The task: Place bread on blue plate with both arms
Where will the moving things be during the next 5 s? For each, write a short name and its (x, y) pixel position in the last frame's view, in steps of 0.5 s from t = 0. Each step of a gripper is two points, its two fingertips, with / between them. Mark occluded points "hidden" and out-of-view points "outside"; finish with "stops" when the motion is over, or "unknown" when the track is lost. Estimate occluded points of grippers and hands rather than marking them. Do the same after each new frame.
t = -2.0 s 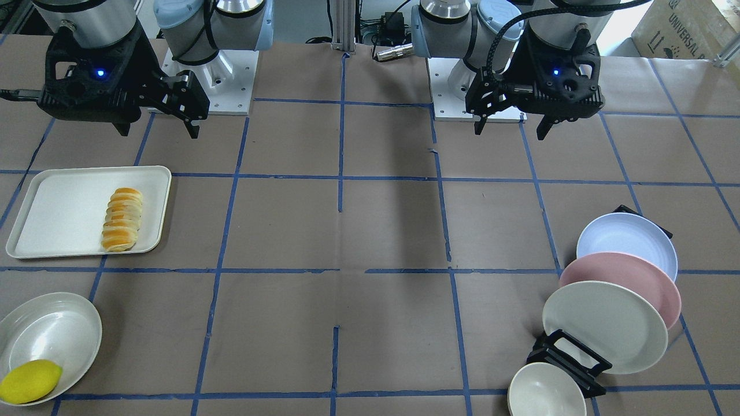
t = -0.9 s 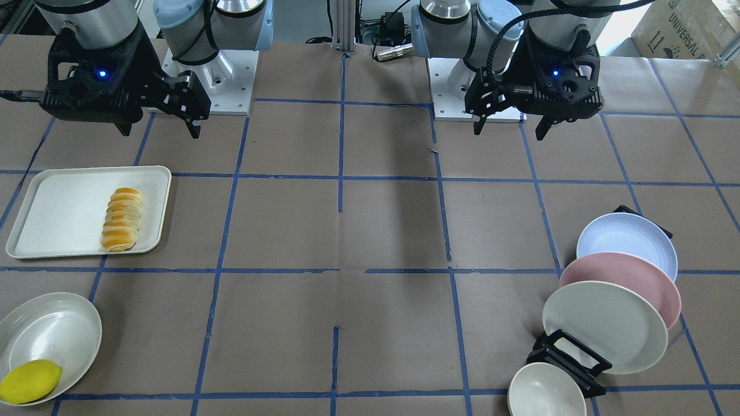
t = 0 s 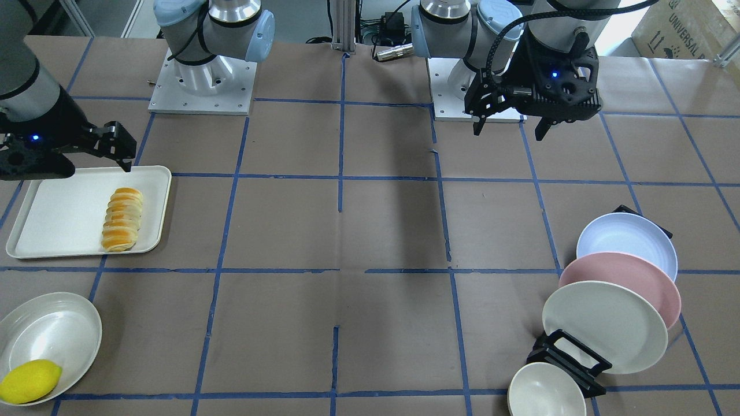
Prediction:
golden bread loaf: (121, 220) (121, 220) (121, 220) (121, 220) (122, 219) (125, 218) (127, 214) (128, 210) (124, 205) (89, 191) (106, 170)
blue plate: (627, 250) (627, 250) (627, 250) (627, 250) (627, 250) (627, 250) (627, 250) (627, 250) (628, 249) (638, 244) (622, 225)
robot's left gripper: (534, 137)/(478, 132) (572, 145)/(518, 141) (667, 156)/(616, 150) (716, 190)/(671, 181) (719, 233)/(677, 223) (706, 260)/(667, 250) (690, 273)/(654, 262) (677, 273)/(649, 264) (664, 268)/(659, 267) (682, 261)/(679, 260) (691, 239)/(688, 238)
robot's right gripper: (130, 168)/(75, 171) (115, 190)/(69, 193) (127, 211)/(85, 214) (132, 230)/(93, 234) (142, 229)/(105, 233) (144, 225)/(109, 230) (142, 222)/(111, 227) (145, 213)/(124, 217) (130, 213)/(125, 215) (90, 205)/(84, 206) (91, 166)/(84, 166)

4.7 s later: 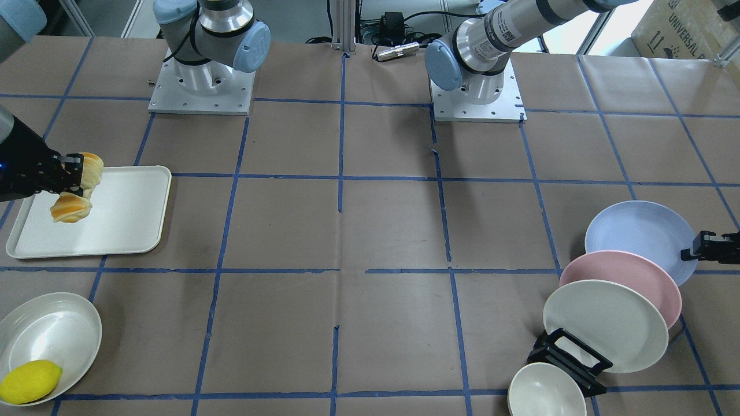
golden bread loaf: (79, 187) (119, 163) (159, 139) (195, 117) (196, 116) (196, 116) (196, 119) (204, 133) (225, 155) (308, 223) (337, 255)
blue plate: (641, 243) (614, 217) (588, 192) (557, 172) (477, 207) (400, 242) (354, 264) (350, 272) stops
robot's left gripper: (685, 257)/(683, 256) (692, 228)/(689, 227) (667, 193)/(664, 192) (601, 182)/(598, 181) (518, 208)/(515, 207) (443, 250)/(440, 249) (395, 272)/(392, 271) (405, 280)/(384, 274) (479, 247)/(435, 240) (543, 198)/(491, 196) (544, 179)/(489, 177)
robot's right gripper: (81, 195)/(75, 196) (113, 151)/(105, 151) (188, 131)/(181, 131) (197, 123)/(190, 123) (198, 122)/(190, 122) (198, 123)/(191, 123) (196, 125)/(189, 125) (195, 125)/(188, 126) (227, 160)/(220, 160) (321, 231)/(315, 231) (351, 256)/(346, 256)

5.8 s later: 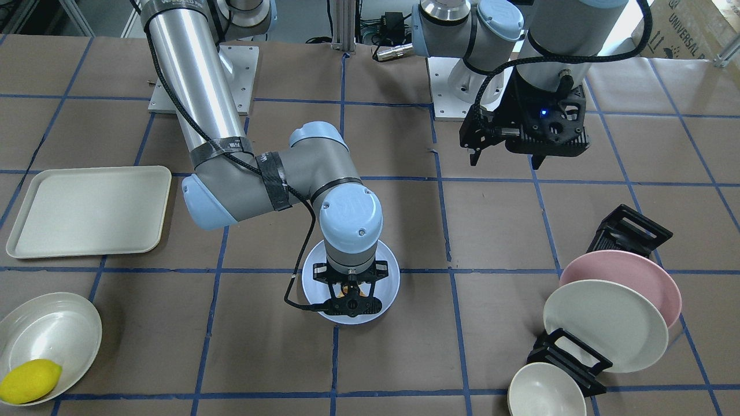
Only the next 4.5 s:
robot's right gripper: (353, 283)/(347, 283) (370, 281)/(333, 282) (371, 279)/(325, 280) (345, 289)/(289, 292) (255, 299)/(182, 297) (205, 261)/(130, 258) (205, 198)/(141, 198) (223, 144)/(163, 143) (225, 131)/(166, 129) (225, 129)/(167, 128)

